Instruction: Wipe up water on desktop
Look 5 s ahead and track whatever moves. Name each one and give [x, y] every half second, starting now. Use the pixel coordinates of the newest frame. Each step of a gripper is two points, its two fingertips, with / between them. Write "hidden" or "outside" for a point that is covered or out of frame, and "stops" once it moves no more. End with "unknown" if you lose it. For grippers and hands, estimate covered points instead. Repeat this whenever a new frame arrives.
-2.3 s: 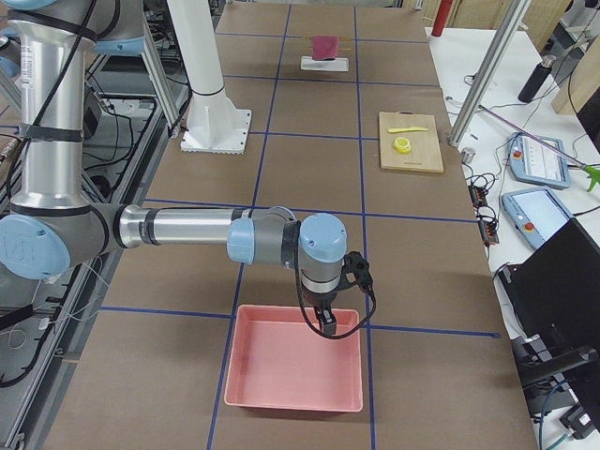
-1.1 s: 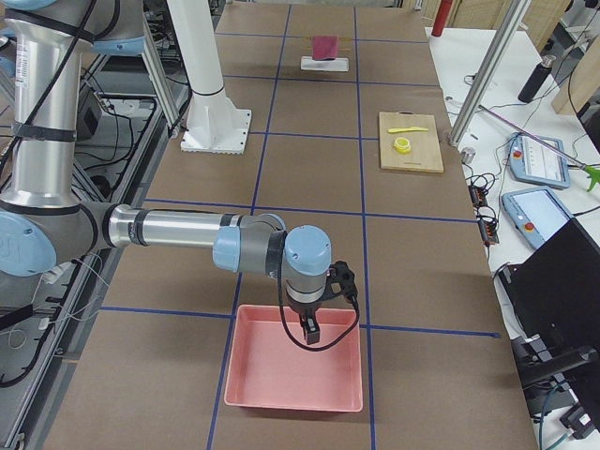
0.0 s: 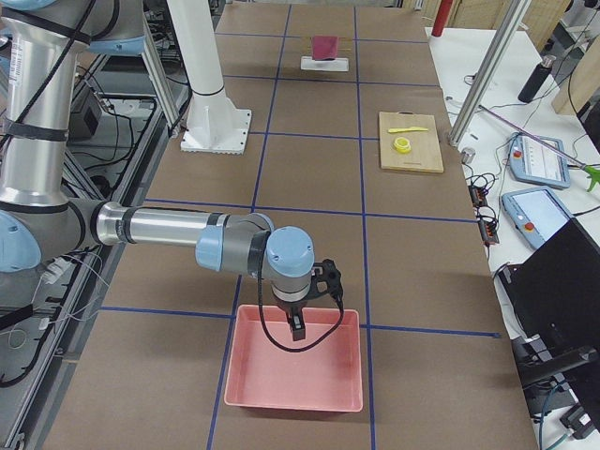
robot's left gripper: outside outside outside [329, 15]/[330, 18] [329, 30]/[330, 34] [327, 35]/[328, 38] stops

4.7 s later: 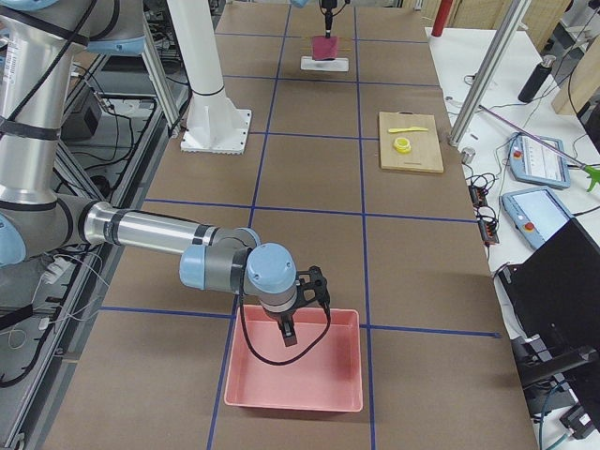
pink cloth: [324, 48] [324, 47] [324, 47] [326, 45] [328, 43] [335, 56] [342, 68] [346, 78] [350, 86] [353, 95] [353, 102]
robot's left gripper: [327, 38]/[327, 40] [326, 40]/[327, 40] [326, 39]/[326, 39] [326, 37]/[326, 37] [332, 34]/[332, 34] [345, 37]/[345, 37] [347, 57]/[347, 57] [349, 71]/[350, 71] [350, 75]/[350, 75] [355, 85]/[356, 85] [357, 94]/[358, 95]
robot's right gripper: [280, 301]/[290, 335] [280, 302]/[289, 336] [281, 302]/[290, 336] [280, 302]/[290, 335] [283, 298]/[294, 331] [289, 279]/[305, 309] [297, 247]/[317, 273] [304, 206]/[327, 230] [316, 161]/[338, 185] [327, 127]/[348, 147] [321, 104]/[342, 121]

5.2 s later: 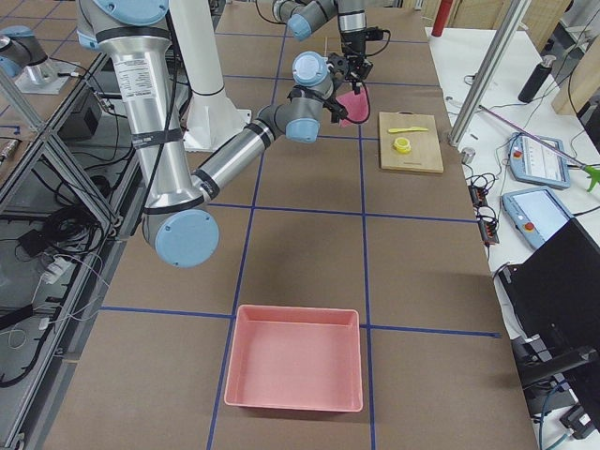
pink cloth: [352, 106] [348, 96] [347, 94] [346, 94] [345, 95] [344, 96] [343, 97] [342, 98] [341, 98] [340, 102] [339, 110]
robot's left gripper: [356, 95]/[357, 95] [351, 86]/[352, 86] [348, 82]/[349, 82] [348, 83]/[349, 83] [348, 83]/[349, 84] [346, 85]/[347, 85] [344, 88]/[345, 88] [342, 89]/[343, 89] [342, 89]/[342, 89] [341, 89]/[342, 89] [343, 85]/[351, 85]
robot's right gripper: [319, 99]/[339, 115] [319, 100]/[338, 116] [319, 99]/[338, 115] [318, 98]/[338, 114] [316, 97]/[335, 113] [315, 96]/[334, 111] [317, 97]/[334, 110] [319, 98]/[335, 109] [324, 101]/[331, 106] stops

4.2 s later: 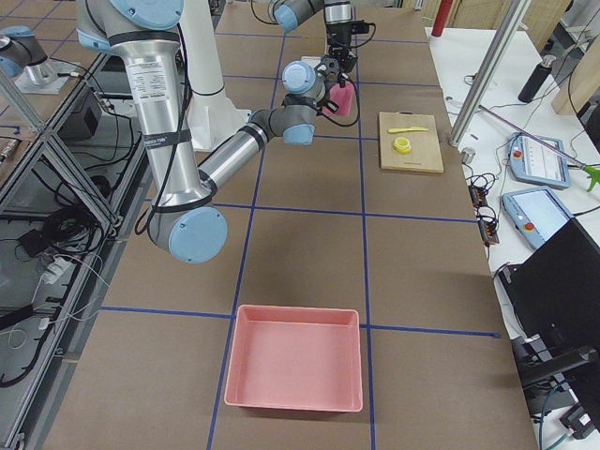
pink cloth: [340, 98] [340, 106] [339, 113] [336, 123] [330, 136] [318, 140] [303, 140] [291, 146] [291, 174] [292, 202] [293, 191]
robot's left gripper: [342, 89]/[342, 89] [342, 88]/[345, 88] [344, 77]/[358, 77] [347, 64]/[360, 63] [353, 52]/[364, 53] [355, 41]/[362, 45] [350, 29]/[352, 36] [348, 20]/[349, 27] [342, 16]/[343, 23] [339, 14]/[340, 21] [337, 14]/[339, 21]
robot's right gripper: [327, 103]/[328, 104] [327, 104]/[328, 105] [326, 107]/[326, 108] [327, 127]/[328, 128] [322, 138]/[322, 139] [305, 131]/[305, 132] [283, 128]/[283, 129] [286, 140]/[286, 141] [290, 170]/[290, 171] [285, 204]/[285, 205] [286, 180]/[286, 181]

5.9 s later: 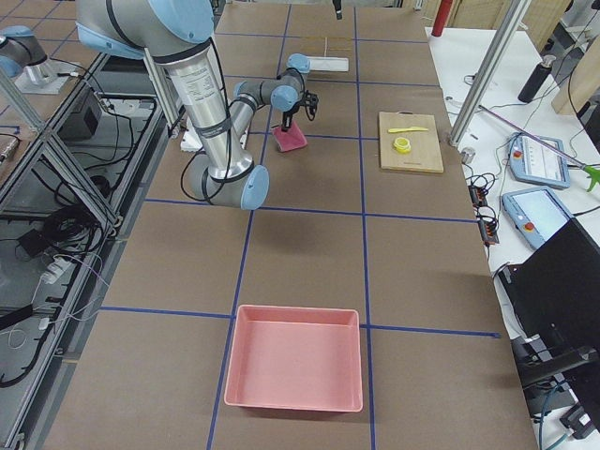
pink cloth: [290, 137] [296, 168] [303, 198] [309, 186] [312, 164] [314, 142] [316, 146] [316, 204] [316, 262] [309, 308] [295, 344]
robot's left gripper: [337, 14]/[339, 21] [337, 14]/[339, 21] [337, 14]/[339, 21] [337, 15]/[339, 22] [337, 15]/[339, 22] [337, 15]/[339, 22] [337, 15]/[339, 22] [337, 15]/[337, 23] [339, 10]/[337, 19] [332, 4]/[330, 11] [328, 4]/[326, 10]
robot's right gripper: [284, 131]/[284, 132] [293, 155]/[293, 156] [297, 196]/[297, 197] [302, 186]/[303, 187] [299, 150]/[299, 151] [299, 128]/[299, 129] [315, 126]/[315, 127] [327, 173]/[327, 174] [315, 243]/[315, 244] [296, 317]/[297, 319] [280, 342]/[282, 347]

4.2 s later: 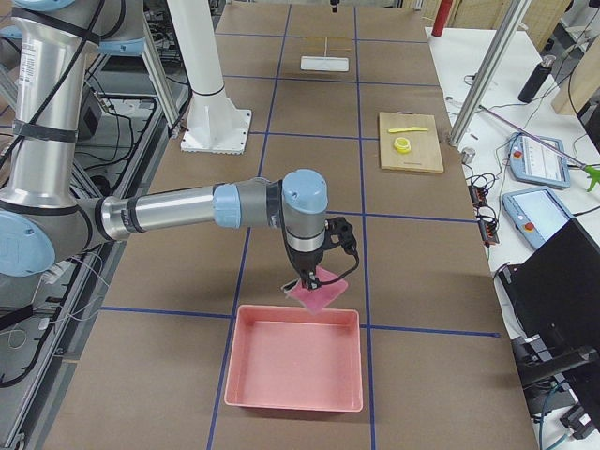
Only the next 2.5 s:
pink cloth: [316, 290] [302, 325] [288, 361] [284, 370] stops
robot's left gripper: [336, 6]/[334, 15] [330, 4]/[328, 10] [327, 3]/[325, 9] [325, 2]/[324, 8] outside outside
robot's right gripper: [307, 280]/[307, 282] [286, 337]/[287, 338] [276, 340]/[279, 352] [276, 326]/[285, 358] [281, 313]/[292, 347] [292, 307]/[305, 340]

